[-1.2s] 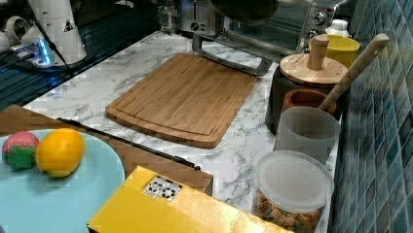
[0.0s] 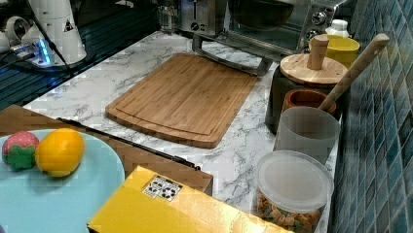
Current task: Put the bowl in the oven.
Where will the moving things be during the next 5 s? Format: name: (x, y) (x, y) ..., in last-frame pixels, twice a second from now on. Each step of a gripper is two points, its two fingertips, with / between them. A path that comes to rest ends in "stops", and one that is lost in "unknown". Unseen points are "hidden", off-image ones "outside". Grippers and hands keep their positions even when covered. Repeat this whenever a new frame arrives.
dark bowl: (261, 14) (253, 18) (246, 23) (250, 23) (257, 22) (268, 20) (275, 20) (277, 25) stops
robot gripper: (234, 6)/(237, 3) (229, 13)/(233, 10) (225, 19)/(229, 17) (232, 20)/(236, 18) (239, 20)/(243, 17) (249, 17)/(253, 15) (256, 18)/(260, 15) (258, 22)/(261, 19) (257, 25)/(265, 21) (254, 26)/(270, 18) (247, 24)/(268, 14)

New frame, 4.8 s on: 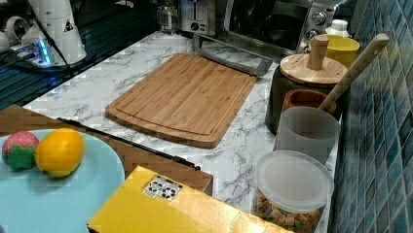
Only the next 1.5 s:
robot gripper: (252, 26)/(274, 15) (241, 21)/(263, 12) outside outside

